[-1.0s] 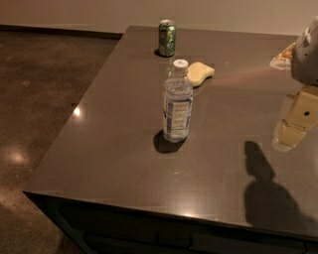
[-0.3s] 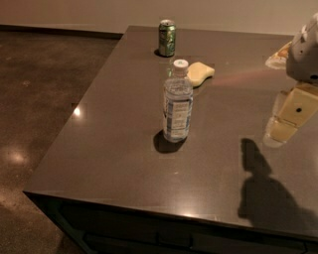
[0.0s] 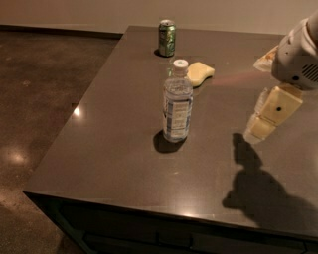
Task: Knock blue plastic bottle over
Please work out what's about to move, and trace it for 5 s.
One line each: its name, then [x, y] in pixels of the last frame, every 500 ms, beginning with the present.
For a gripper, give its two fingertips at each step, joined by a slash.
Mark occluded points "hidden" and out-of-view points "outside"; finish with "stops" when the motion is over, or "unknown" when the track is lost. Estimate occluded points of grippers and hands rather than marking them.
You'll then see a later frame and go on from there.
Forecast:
clear plastic water bottle: [177, 104] [177, 104] [177, 104] [177, 104] [177, 104] [177, 102] [184, 93] [196, 92] [210, 103] [217, 113] [221, 122]
robot gripper: [249, 140]/[255, 66] [219, 135]/[234, 69] [196, 133]/[217, 72] [176, 132]/[201, 75] [161, 125]/[183, 81] [162, 111]/[173, 91] [169, 100]/[177, 86] [181, 101]/[187, 86] [196, 113]/[200, 95] [206, 125]/[207, 106] [209, 136]/[209, 116]

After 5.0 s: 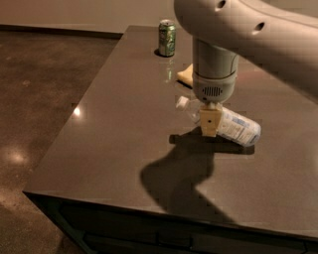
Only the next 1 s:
clear plastic water bottle: [221, 122] [221, 129] [218, 137]
robot gripper: [209, 136]/[209, 116] [208, 145]/[209, 121] [207, 157]/[209, 126]

